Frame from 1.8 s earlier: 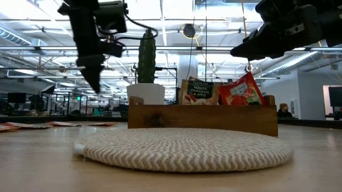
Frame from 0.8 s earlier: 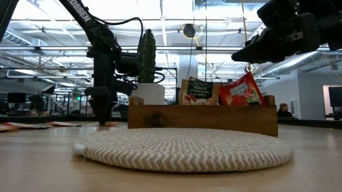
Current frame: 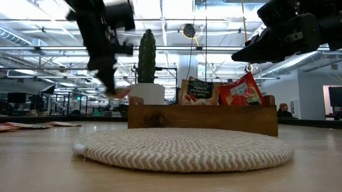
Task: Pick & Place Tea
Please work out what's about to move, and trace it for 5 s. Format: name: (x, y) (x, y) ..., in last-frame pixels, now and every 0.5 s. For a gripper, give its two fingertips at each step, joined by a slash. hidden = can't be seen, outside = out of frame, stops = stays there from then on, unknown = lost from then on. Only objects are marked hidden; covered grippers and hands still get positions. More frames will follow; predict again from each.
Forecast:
yellow-orange tea packet: (116, 93) (152, 49) (164, 48) (172, 48) (172, 47) (172, 41) (178, 26) (172, 38) (164, 70) (159, 81) (161, 95)
robot's left gripper: (116, 95)/(116, 96) (153, 52)/(154, 52) (168, 57)/(168, 57) (172, 49)/(172, 50) (171, 50)/(172, 51) (162, 48)/(164, 50) (136, 34)/(142, 39) (131, 48)/(137, 49) (128, 55)/(133, 56) stops
robot's right gripper: (227, 60)/(227, 60) (227, 56)/(227, 56) (221, 15)/(216, 22) (183, 32)/(179, 46) (171, 43)/(169, 52) (170, 46)/(170, 47) (182, 30)/(182, 30) (169, 41)/(169, 41) (166, 76)/(166, 77) (161, 79)/(161, 80) (162, 94)/(162, 94)

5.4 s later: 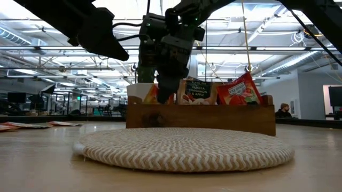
wooden tea box: (201, 118) (198, 118) (195, 117) stops
red tea packet: (240, 97) (237, 97) (235, 97) stops
robot's left gripper: (127, 56)/(131, 58) (127, 56)/(131, 58) (126, 59)/(130, 61) (126, 60)/(130, 62) (125, 61)/(130, 63) (81, 73)/(86, 75) (63, 82)/(71, 82) (45, 113)/(51, 114) (57, 122)/(60, 122) (64, 121)/(67, 121) (69, 115)/(76, 112)
robot's right gripper: (157, 105)/(157, 106) (147, 98)/(147, 100) (136, 59)/(136, 65) (148, 99)/(148, 99) (150, 95)/(150, 95) (191, 52)/(191, 52) (225, 50)/(225, 53) (243, 41)/(238, 48) (249, 50)/(247, 57) (249, 54)/(247, 61) (249, 54)/(247, 61)

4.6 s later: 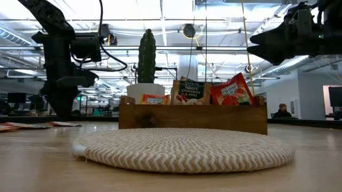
yellow-orange tea packet: (65, 124) (65, 124) (60, 124) (52, 123) (70, 104) (120, 60) (144, 59) (156, 79) (160, 85) (163, 90) (164, 92)
robot's left gripper: (64, 121)/(68, 121) (70, 113)/(75, 111) (50, 126)/(52, 129) (50, 130)/(51, 131) (51, 126)/(51, 126) (121, 67)/(121, 67) (147, 59)/(148, 59) (160, 81)/(161, 80) (162, 94)/(163, 94) (166, 96)/(171, 94) (166, 89)/(177, 85)

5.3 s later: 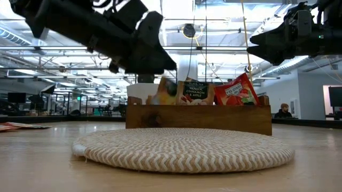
yellow-orange tea packet: (159, 110) (159, 110) (159, 110) (159, 110) (159, 110) hidden hidden (147, 108) stops
yellow-orange tea packet: (164, 96) (161, 106) (161, 108) (161, 108) (159, 108) (148, 109) stops
yellow-orange tea packet: (28, 126) (28, 126) (28, 126) (28, 126) (28, 126) (28, 126) (28, 126) (28, 126) (28, 126) (33, 126) (38, 123)
wooden tea box: (199, 118) (199, 118) (199, 118) (199, 118) (197, 118) (187, 117) stops
vanilla cinnamon apple tea packet: (195, 100) (195, 100) (195, 100) (195, 100) (193, 100) (185, 100) stops
red tea packet: (237, 98) (237, 98) (237, 98) (237, 98) (235, 97) (226, 96) stops
robot's left gripper: (167, 70)/(178, 65) (157, 72)/(163, 70) (158, 84)/(157, 84) (158, 98)/(158, 98) (157, 105)/(157, 105) (154, 127)/(154, 127) (156, 118)/(156, 118) (126, 63)/(126, 63) (47, 92)/(44, 97) (9, 123)/(7, 126) (18, 132)/(16, 134)

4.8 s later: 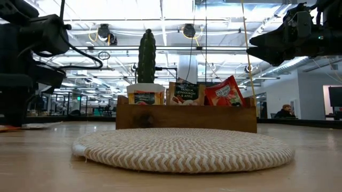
yellow-orange tea packet: (147, 108) (147, 108) (147, 108) (147, 108) (147, 108) (147, 108) (147, 108) (147, 108) (151, 109) (156, 109) (157, 110)
yellow-orange tea packet: (146, 109) (146, 109) (146, 109) (146, 109) (146, 109) (146, 109) (146, 109) (146, 109) (150, 110) (156, 110) (156, 112)
yellow-orange tea packet: (37, 125) (37, 124) (34, 126) (34, 126) (43, 120) (79, 101) (116, 82) (145, 70) (151, 76) (164, 76) (165, 92)
wooden tea box: (186, 117) (186, 117) (186, 117) (186, 117) (186, 117) (186, 117) (186, 117) (186, 117) (191, 117) (197, 117) (197, 117)
vanilla cinnamon apple tea packet: (186, 100) (186, 100) (186, 100) (186, 100) (186, 100) (186, 100) (186, 100) (186, 100) (190, 100) (196, 101) (196, 101)
red tea packet: (226, 98) (226, 98) (226, 98) (226, 98) (226, 98) (226, 98) (226, 98) (226, 98) (230, 98) (235, 98) (235, 98)
robot's left gripper: (19, 129)/(16, 131) (18, 129)/(14, 131) (40, 117)/(31, 119) (32, 132)/(22, 136) (35, 134)/(34, 135) (95, 96)/(95, 96) (134, 52)/(135, 50) (158, 65)/(160, 64) (149, 82)/(151, 81) (168, 75)/(171, 74) (167, 84)/(171, 83)

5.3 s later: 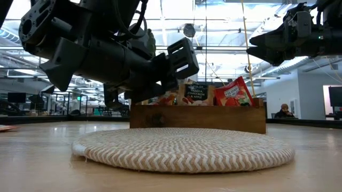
yellow-orange tea packet: (165, 96) (166, 98) (166, 98) (166, 98) (166, 98) (166, 99) (160, 100) stops
robot's left gripper: (168, 88)/(178, 83) (168, 79)/(181, 74) (183, 12)/(190, 7) (171, 70)/(171, 66) (175, 78)/(174, 74) (178, 87)/(176, 84) (178, 95)/(175, 92) (164, 87)/(163, 82) (164, 78)/(164, 77) (156, 94)/(156, 102) (151, 102)/(150, 110)

